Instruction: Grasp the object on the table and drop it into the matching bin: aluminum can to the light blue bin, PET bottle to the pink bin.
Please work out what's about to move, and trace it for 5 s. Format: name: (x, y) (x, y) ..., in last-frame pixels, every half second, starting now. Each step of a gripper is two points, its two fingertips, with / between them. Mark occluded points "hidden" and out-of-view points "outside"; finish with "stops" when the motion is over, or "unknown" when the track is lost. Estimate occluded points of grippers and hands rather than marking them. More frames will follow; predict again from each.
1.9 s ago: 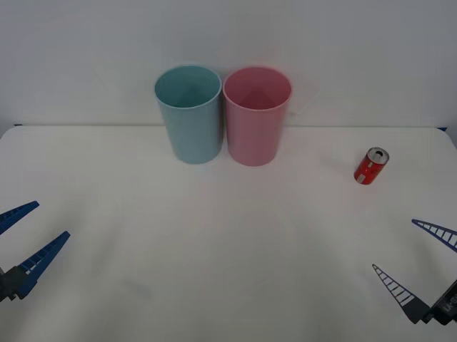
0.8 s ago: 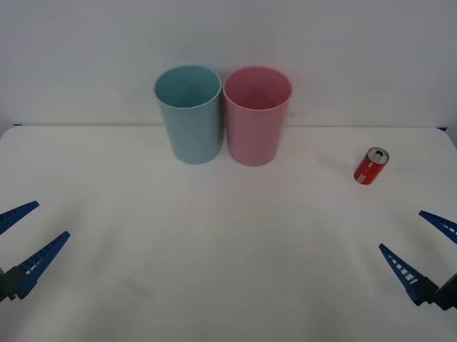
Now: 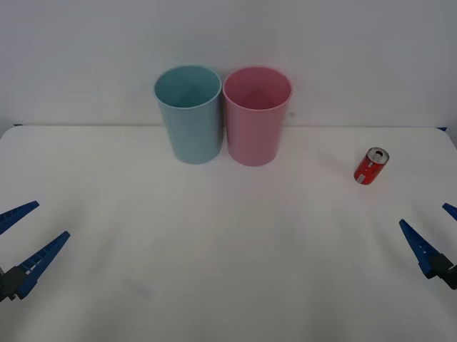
red aluminum soda can: (371, 166) (371, 166) (371, 166) (371, 166) (371, 166) (372, 166) (373, 165) (374, 164) (376, 160) (382, 144) (391, 103)
robot's right gripper: (406, 221)/(446, 207) (409, 215)/(452, 211) (398, 204)/(439, 201) (378, 193)/(416, 189) (359, 178)/(395, 174) (354, 167)/(390, 164) (353, 163)/(388, 160) (364, 162)/(372, 162) (363, 162)/(366, 162) (374, 142)/(377, 141) (383, 95)/(386, 94)

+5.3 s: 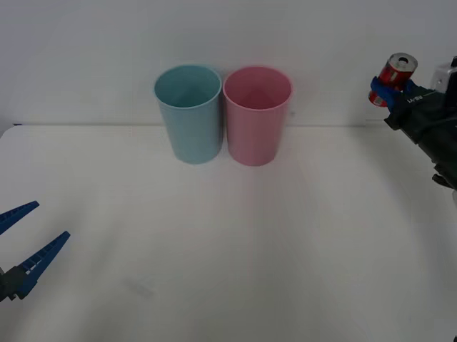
red aluminum soda can: (393, 80) (358, 44) (301, 38) (242, 34) (211, 32) (188, 30) (180, 32) hidden hidden hidden hidden
robot's right gripper: (380, 72)/(382, 72) (341, 39)/(343, 38) (285, 27)/(288, 27) (231, 32)/(233, 31) (191, 34)/(194, 33) (174, 29)/(177, 28) (168, 33)/(177, 31) (151, 38)/(191, 29) (159, 40)/(199, 30) (189, 65)/(226, 49) (230, 103)/(265, 79)

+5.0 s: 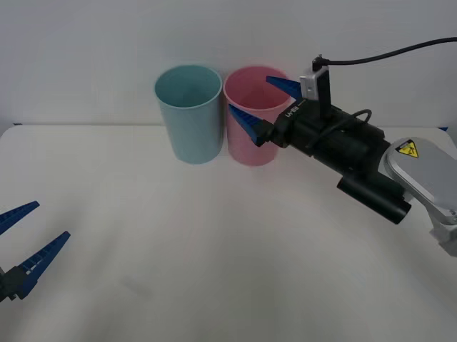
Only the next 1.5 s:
robot's right gripper: (230, 103)/(265, 79) (291, 159)/(324, 126) (357, 206)/(389, 169) (385, 232)/(419, 196)

